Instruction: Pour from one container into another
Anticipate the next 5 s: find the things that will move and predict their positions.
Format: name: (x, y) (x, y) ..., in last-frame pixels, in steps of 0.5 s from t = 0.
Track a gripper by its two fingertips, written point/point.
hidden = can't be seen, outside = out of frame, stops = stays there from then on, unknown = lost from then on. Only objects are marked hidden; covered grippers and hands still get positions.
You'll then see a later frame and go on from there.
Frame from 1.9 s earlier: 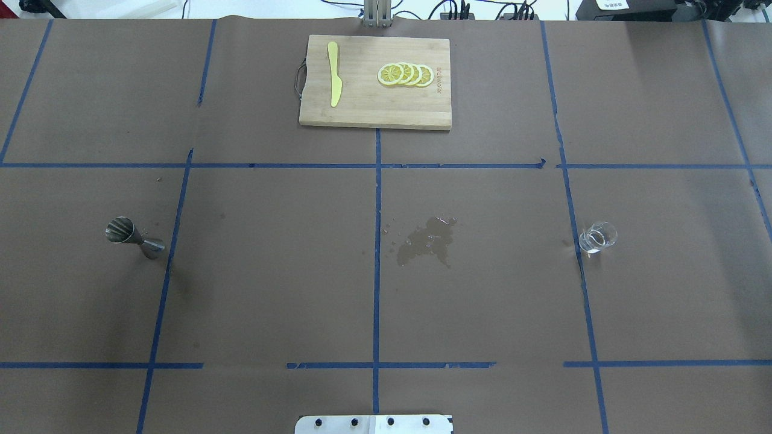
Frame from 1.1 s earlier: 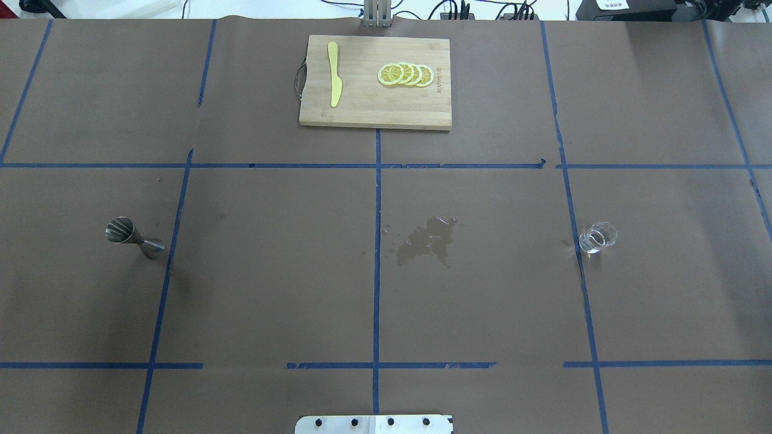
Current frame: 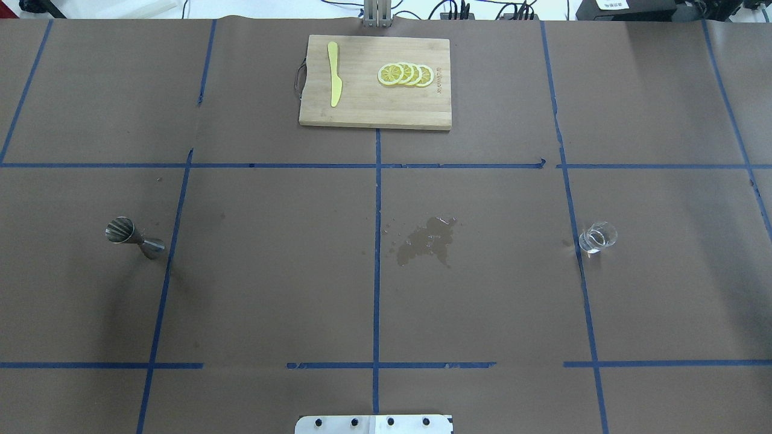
robot's left gripper: outside outside outside (54, 123)/(98, 133) (86, 152)/(134, 151) (70, 179)/(123, 175) (72, 200)/(125, 197) (77, 207)/(131, 204) (91, 219)/(143, 218) (106, 230)/(156, 228) (110, 234)/(156, 233)

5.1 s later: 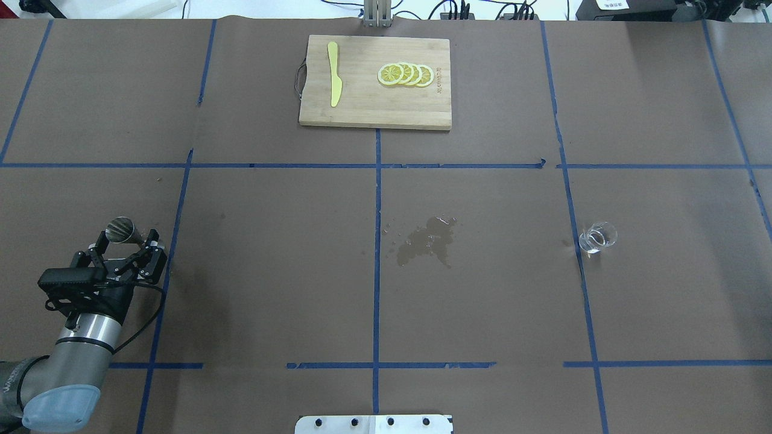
steel jigger: (134, 237) (134, 237) (134, 237) (134, 237) (132, 233) (133, 230) (136, 218) (235, 227) (333, 188) (400, 165) (404, 165)
robot's left gripper: (110, 235)/(156, 233) (119, 236)/(162, 234) (126, 234)/(160, 233) (132, 232)/(154, 232) (138, 231)/(149, 230) (140, 227)/(151, 227) (148, 214)/(160, 216) (244, 225)/(253, 232) (339, 192)/(345, 202) (407, 173)/(411, 184) (411, 174)/(413, 186)

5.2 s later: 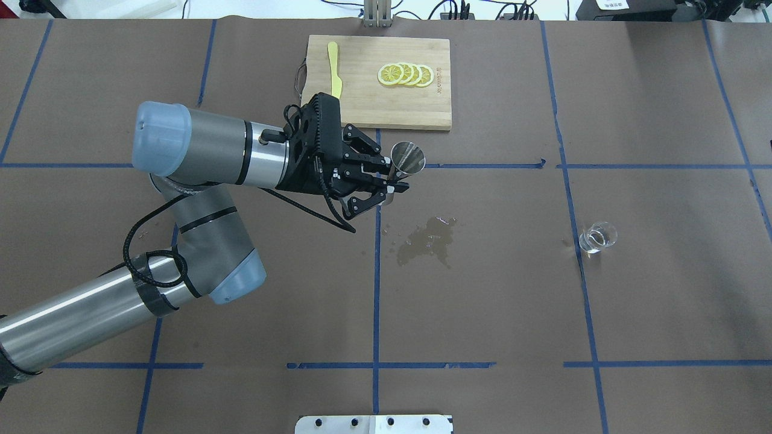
steel jigger: (403, 166) (397, 164) (390, 162) (386, 162) (383, 163) stops
robot's left gripper: (407, 176)/(409, 189) (395, 179)/(397, 192) (394, 171)/(396, 183) (391, 171)/(394, 183) (388, 171)/(391, 183) stops
robot's right gripper: outside (685, 180)/(733, 184) (644, 215)/(692, 222) (605, 227)/(654, 234) (593, 235)/(641, 237) (581, 239)/(627, 239) (564, 241)/(609, 241) (567, 237)/(611, 237) (572, 231)/(617, 232) (577, 229)/(614, 230) (582, 227)/(606, 228)

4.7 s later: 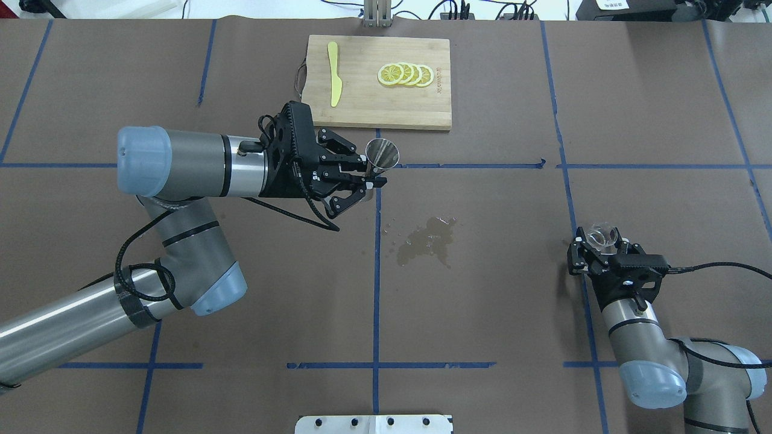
steel jigger: (379, 163) (379, 163) (379, 163) (379, 163) (379, 163) (377, 160) (374, 165) (373, 170) (373, 174) stops
small clear glass cup: (600, 239) (601, 235) (602, 231) (607, 221) (571, 212) (528, 200) (491, 184) (464, 165) (450, 139) (439, 140) (432, 143)
robot's left gripper: (384, 172)/(387, 183) (384, 172)/(386, 184) (384, 172)/(386, 184) (384, 171)/(387, 183) (384, 171)/(387, 183) (383, 169)/(386, 181) (380, 173)/(382, 184) (378, 178)/(380, 189) (378, 182)/(381, 193) stops
robot's right gripper: (580, 228)/(611, 229) (583, 226)/(607, 226) (583, 221)/(607, 221) (586, 208)/(610, 209) (554, 200)/(578, 200) (506, 192)/(532, 187) (468, 178)/(497, 170) (441, 163)/(472, 151) (434, 142)/(464, 127) (426, 145)/(454, 129) (421, 149)/(449, 133)

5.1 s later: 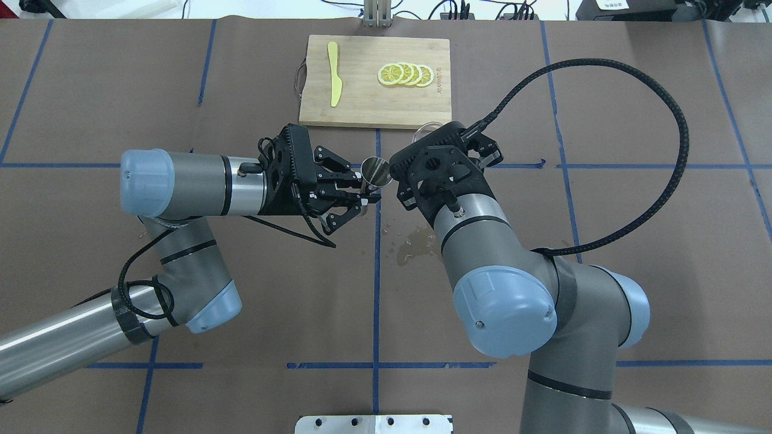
small clear glass cup: (431, 143) (421, 143) (412, 147) (407, 148) (406, 148) (402, 147) stops
robot's right gripper: (419, 148)/(447, 131) (412, 146)/(440, 128) (401, 153)/(428, 134) (400, 154)/(426, 135) (401, 152)/(425, 131) (398, 148)/(421, 126) (400, 147)/(420, 124) stops

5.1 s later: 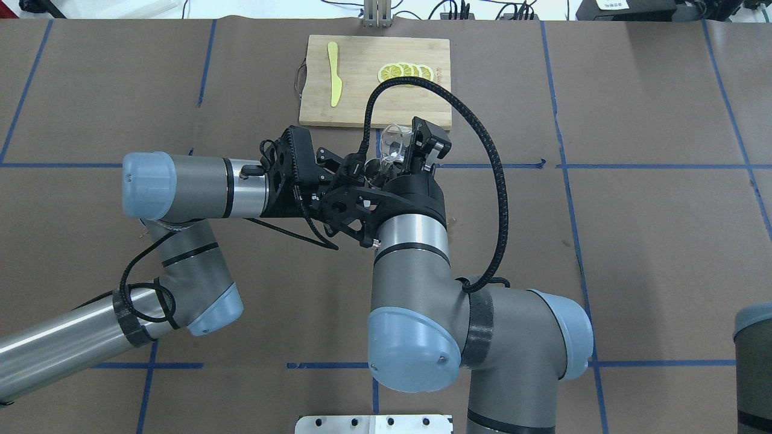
small clear glass cup: (397, 143) (397, 143) (396, 142) (394, 141) (393, 141) (392, 140) (389, 140) (385, 142) (418, 135) (476, 156) (530, 175)
robot's right gripper: (402, 145)/(418, 120) (402, 145)/(418, 120) (403, 143)/(417, 117) (404, 143)/(417, 116) (405, 143)/(416, 116) (406, 142)/(416, 115) (397, 139)/(411, 113) (373, 147)/(399, 126) (404, 141)/(436, 126) (453, 148)/(485, 141) (515, 175)/(543, 172)

